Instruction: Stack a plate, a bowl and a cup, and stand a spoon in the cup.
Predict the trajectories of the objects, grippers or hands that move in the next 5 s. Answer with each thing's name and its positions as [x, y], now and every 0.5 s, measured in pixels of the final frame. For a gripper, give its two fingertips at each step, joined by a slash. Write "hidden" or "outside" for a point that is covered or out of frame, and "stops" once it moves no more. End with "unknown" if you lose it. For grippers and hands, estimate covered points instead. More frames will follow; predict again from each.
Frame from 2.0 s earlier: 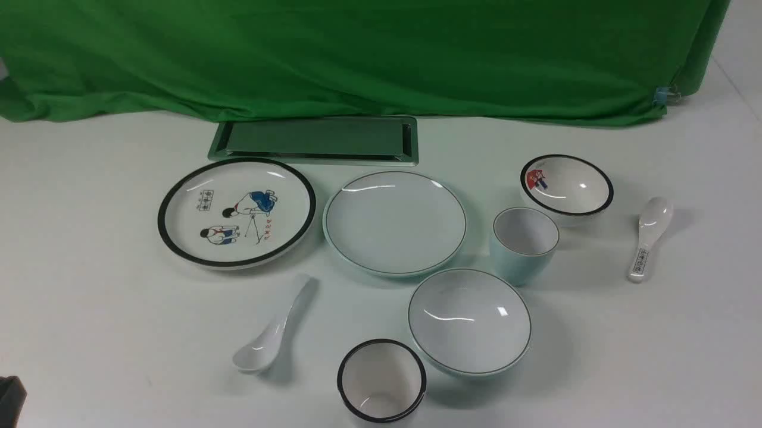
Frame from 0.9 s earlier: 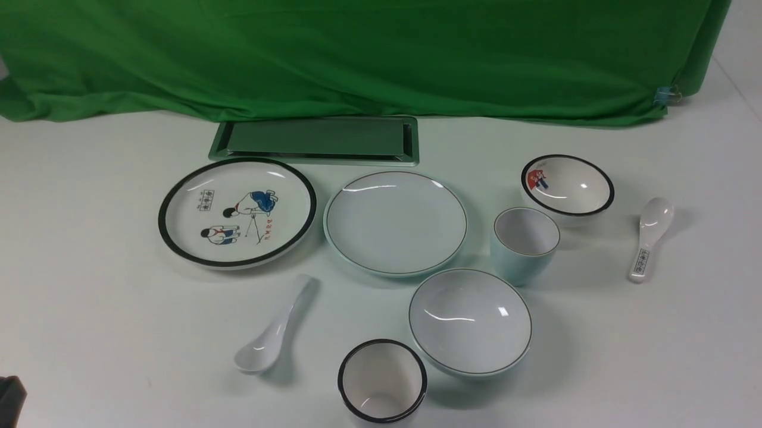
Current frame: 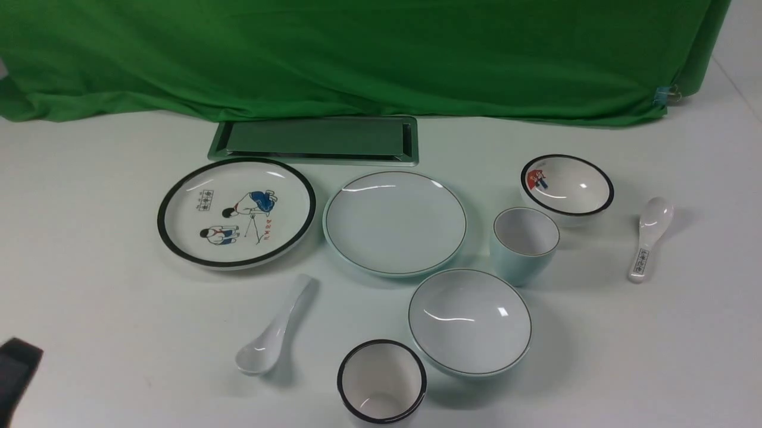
pale blue bowl: [469, 323] [469, 323] [469, 323] [469, 323] [469, 323] [469, 323] [469, 323] [469, 323] [468, 288] [421, 185] [393, 197]
robot's left gripper: [24, 352]/[24, 352] [38, 312]/[39, 312] [204, 277]/[204, 277] [301, 261]/[301, 261] [324, 279]/[324, 279] [332, 266]/[332, 266] [352, 227]/[352, 227] [347, 228]/[348, 228] [336, 226]/[337, 227] [261, 179]/[261, 179] [202, 132]/[202, 132]
robot's right gripper: outside outside [727, 255]/[729, 254] [620, 285]/[622, 283] [602, 267]/[622, 253] [591, 259]/[623, 239] [552, 286]/[590, 265] [496, 329]/[543, 311] [517, 321]/[522, 318] [452, 145]/[457, 142] [429, 177]/[433, 175]

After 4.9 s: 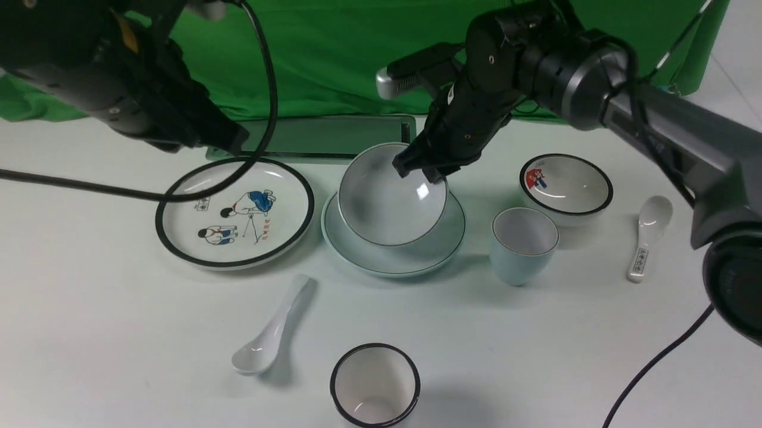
pale blue cup: [524, 245] [524, 245] [524, 245] [524, 245] [520, 210] [457, 174] [409, 189] [399, 192] stops
plain white spoon: [273, 331] [273, 331] [273, 331] [273, 331] [273, 331] [273, 331] [273, 331] [273, 331] [273, 331] [271, 332] [283, 299]
robot's left gripper: [200, 131]/[200, 132] [208, 142]/[209, 142] [211, 145]/[211, 145] [218, 150]/[219, 151] [218, 150]/[219, 151] [222, 153]/[223, 153] [224, 157]/[224, 157] [227, 167]/[228, 167] [252, 244]/[286, 261] [290, 286]/[319, 309] [305, 252]/[314, 258]
robot's right gripper: [428, 170]/[433, 168] [424, 182]/[443, 172] [523, 125]/[568, 104] [529, 244]/[571, 223] [534, 241]/[545, 235] [471, 116]/[477, 114] [426, 183]/[431, 181] [408, 180]/[435, 170] [502, 77]/[549, 44] [558, 88]/[607, 48] [598, 90]/[648, 44]

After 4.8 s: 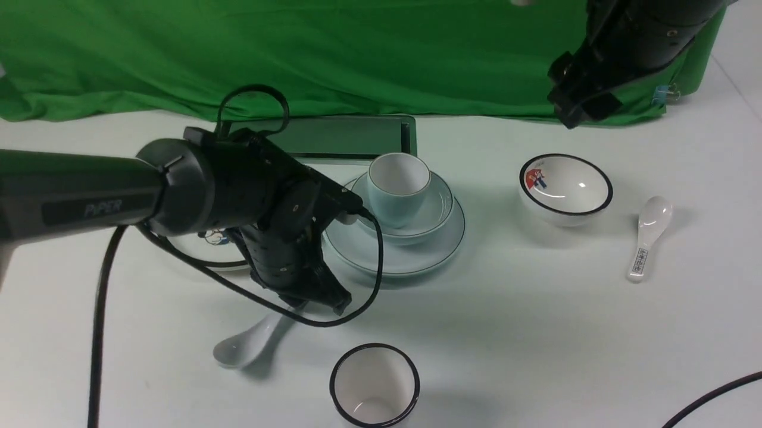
plain white spoon: [260, 329] [329, 238] [399, 147] [417, 135] [416, 150] [416, 163] stops
robot's left gripper: [297, 294]/[305, 300] [381, 25]/[393, 28] [419, 52]/[430, 54] [426, 93]/[435, 96] [380, 59]/[421, 72] [81, 60]/[88, 62] outside outside stops
robot's right gripper: [565, 114]/[612, 73] [689, 9]/outside outside outside outside outside outside outside outside outside outside

